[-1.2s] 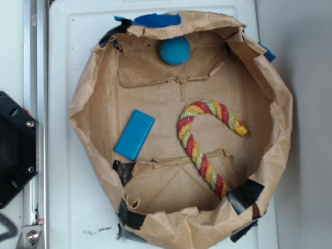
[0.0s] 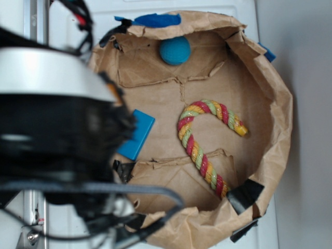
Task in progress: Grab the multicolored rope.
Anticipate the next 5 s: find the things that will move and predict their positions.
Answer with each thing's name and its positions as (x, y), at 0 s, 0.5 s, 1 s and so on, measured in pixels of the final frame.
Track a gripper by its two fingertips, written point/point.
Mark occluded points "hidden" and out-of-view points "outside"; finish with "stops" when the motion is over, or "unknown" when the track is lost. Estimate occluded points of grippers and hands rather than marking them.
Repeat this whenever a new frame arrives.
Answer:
black robot gripper: (106, 112)/(106, 169) (165, 107)/(165, 164) (176, 106)/(176, 163) (188, 105)/(188, 158) (200, 103)/(200, 152) (211, 101)/(211, 146) (200, 104)/(200, 145) (190, 107)/(190, 144) (198, 94)/(200, 133) (207, 94)/(207, 131) (211, 98)/(209, 126)

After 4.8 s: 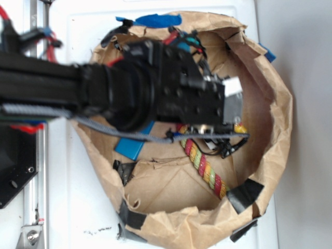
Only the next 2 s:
multicolored twisted rope: (206, 142) (206, 144) (205, 145) (186, 147) (174, 149)
black robot gripper: (212, 94)/(211, 130) (210, 103)/(206, 121) (210, 106)/(205, 119) (191, 108)/(189, 123) (180, 109)/(179, 126)

